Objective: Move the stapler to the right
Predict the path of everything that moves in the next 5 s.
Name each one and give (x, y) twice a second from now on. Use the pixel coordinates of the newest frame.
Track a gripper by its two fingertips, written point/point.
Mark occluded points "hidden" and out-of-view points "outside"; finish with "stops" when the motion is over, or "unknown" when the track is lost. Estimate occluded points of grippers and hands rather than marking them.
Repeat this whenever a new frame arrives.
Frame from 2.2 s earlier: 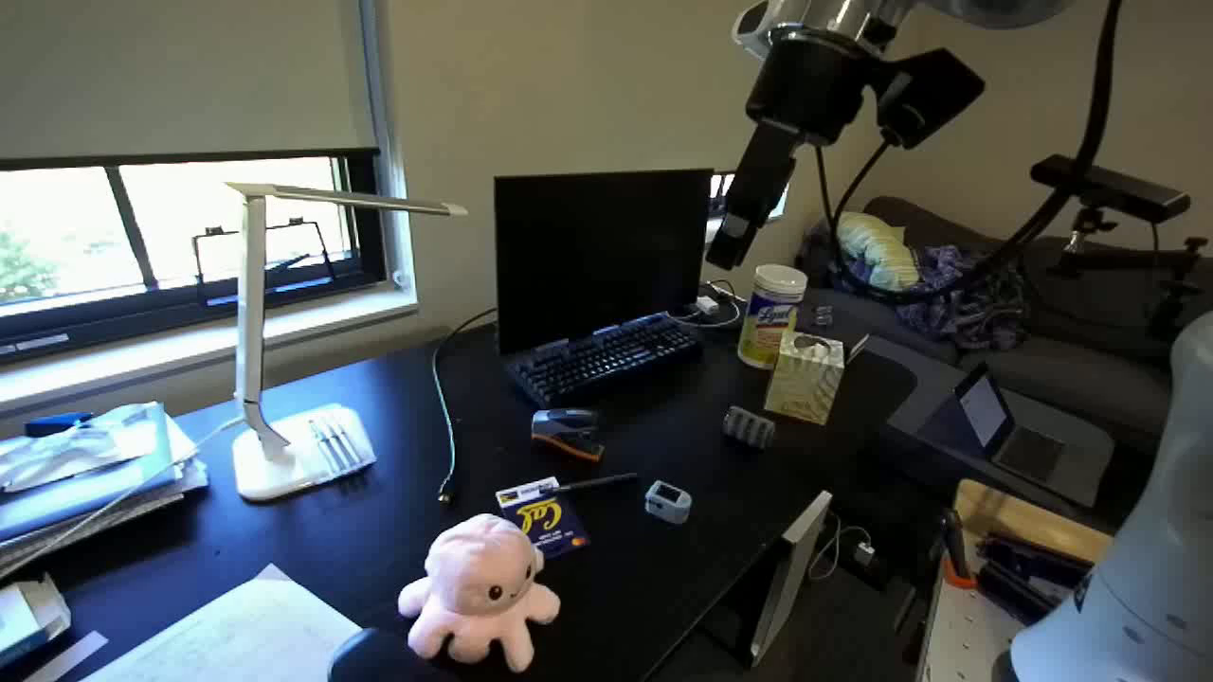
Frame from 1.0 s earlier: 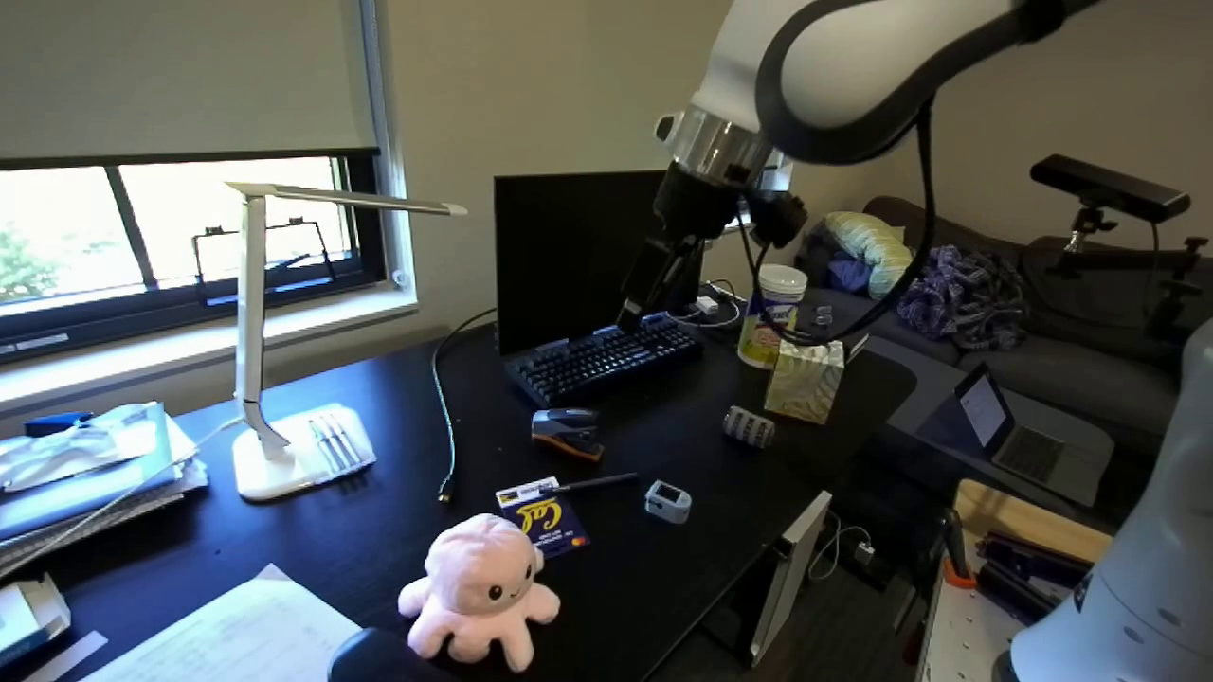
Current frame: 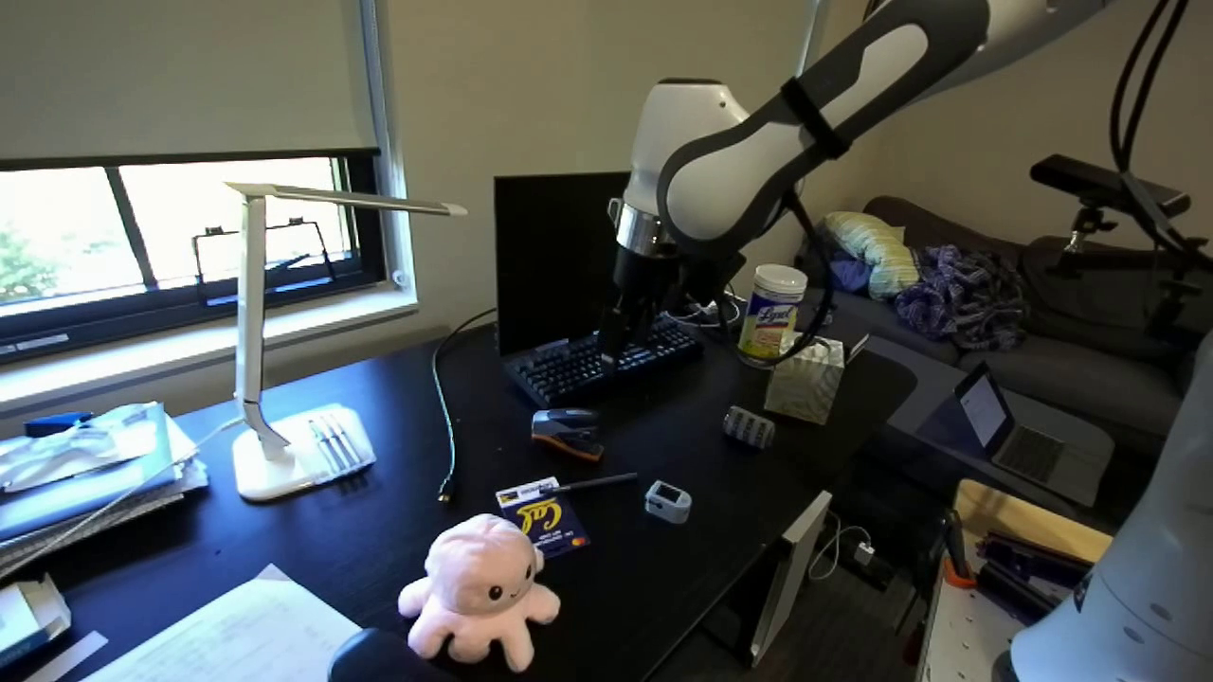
black robot gripper: (606, 373)/(643, 352) (599, 394)/(633, 369) (580, 423)/(611, 394) (564, 430)/(591, 400) (554, 423)/(575, 394) (553, 416)/(571, 390) (553, 414)/(571, 389) (545, 417)/(565, 392) (533, 424)/(555, 396) (537, 419)/(562, 390) (547, 421)/(576, 395)

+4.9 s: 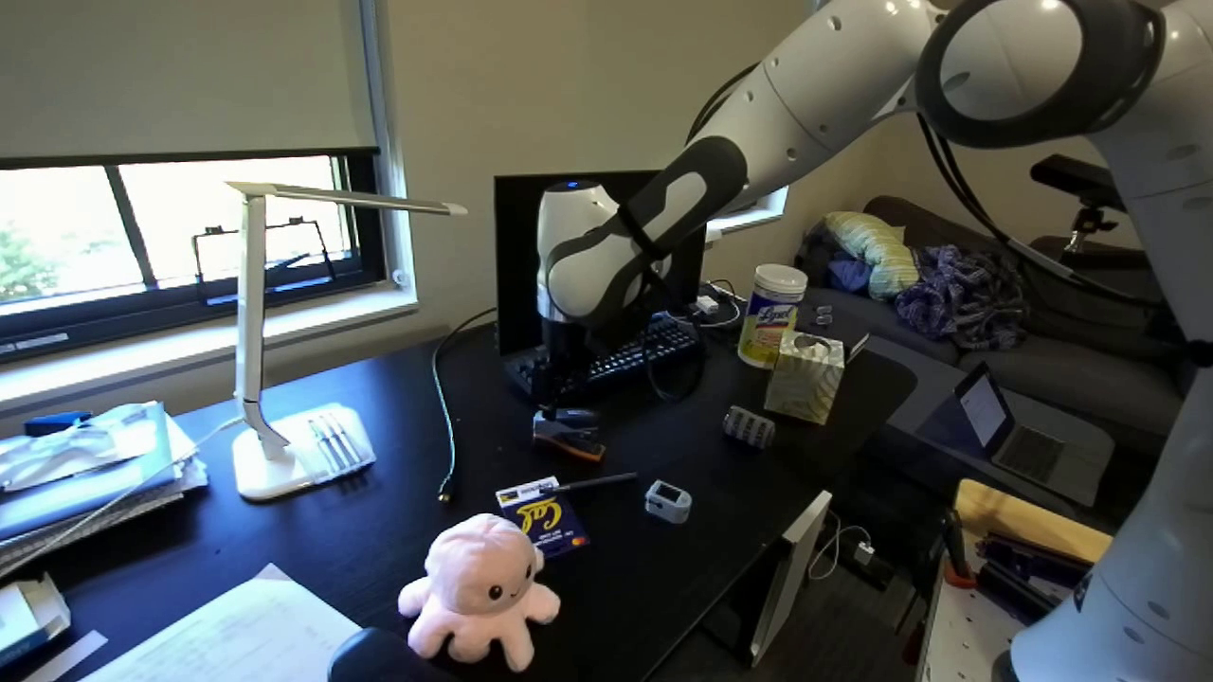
grey and orange stapler: (567, 436) (567, 436) (567, 436) (576, 428) (621, 408) (675, 386) (687, 377) (685, 375) (687, 378) (698, 385) (708, 391)
black robot gripper: (546, 419)/(574, 392) (557, 438)/(585, 410) (564, 435)/(577, 419) (574, 426)/(585, 413) (618, 406)/(631, 396) (671, 384)/(684, 376) (684, 377)/(697, 369) (681, 375)/(694, 368) (684, 378)/(697, 370) (695, 384)/(709, 376) (707, 390)/(720, 381)

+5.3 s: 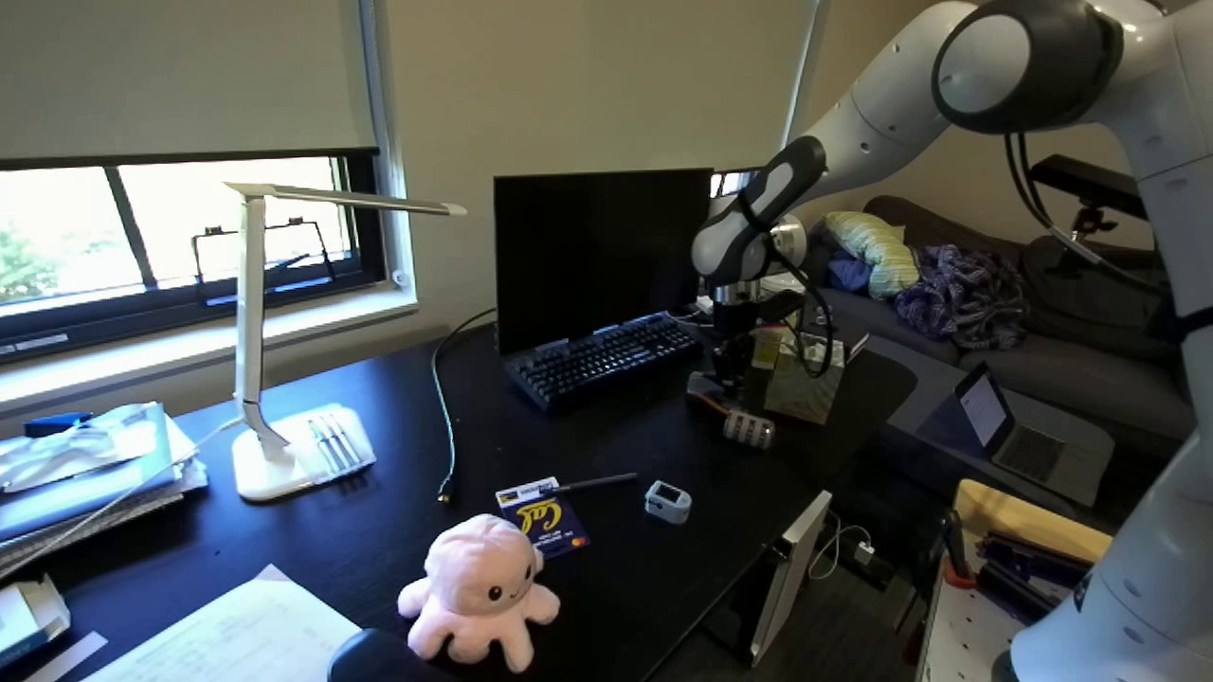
grey and orange stapler: (715, 396) (730, 394) (746, 392) (755, 390) (741, 389) (727, 389) stops
black robot gripper: (715, 394)/(728, 385) (729, 392)/(743, 383) (744, 390)/(758, 382) (754, 388)/(767, 380) (741, 387)/(753, 379) (728, 387)/(740, 378) (715, 388)/(738, 375) (701, 380)/(740, 366) (674, 356)/(719, 344) (633, 325)/(680, 315) (594, 300)/(644, 292)

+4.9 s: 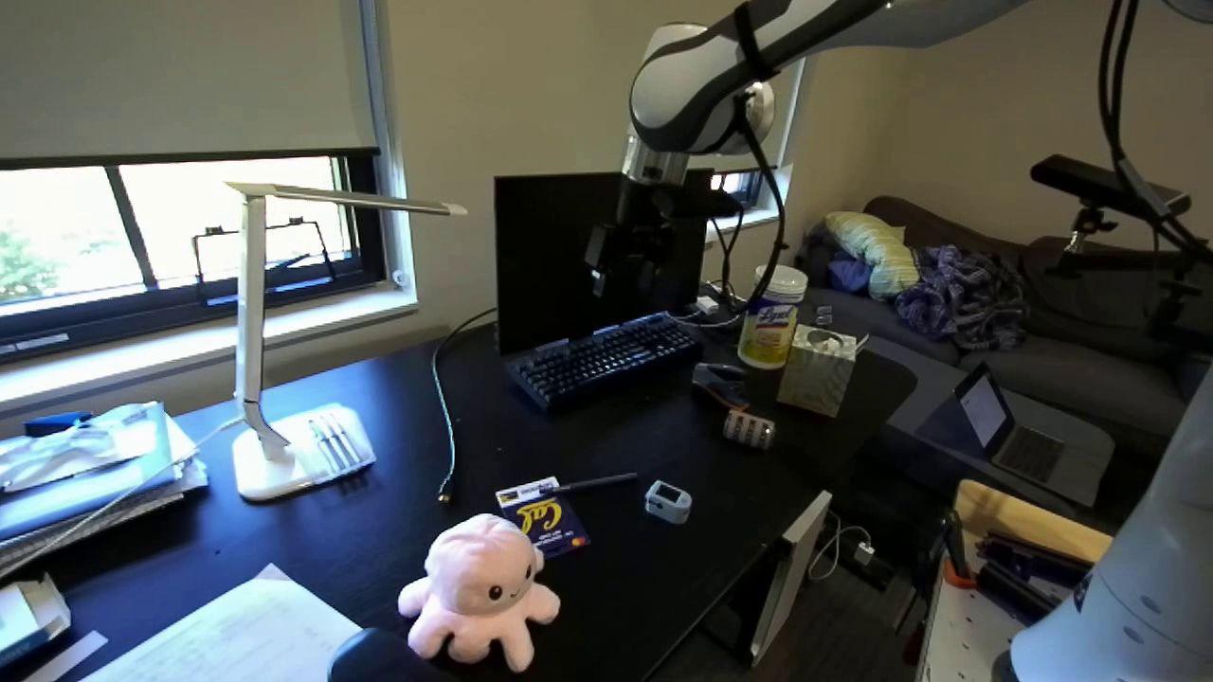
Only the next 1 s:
black robot gripper: (597, 297)/(646, 290) (574, 315)/(631, 309) (578, 350)/(637, 341)

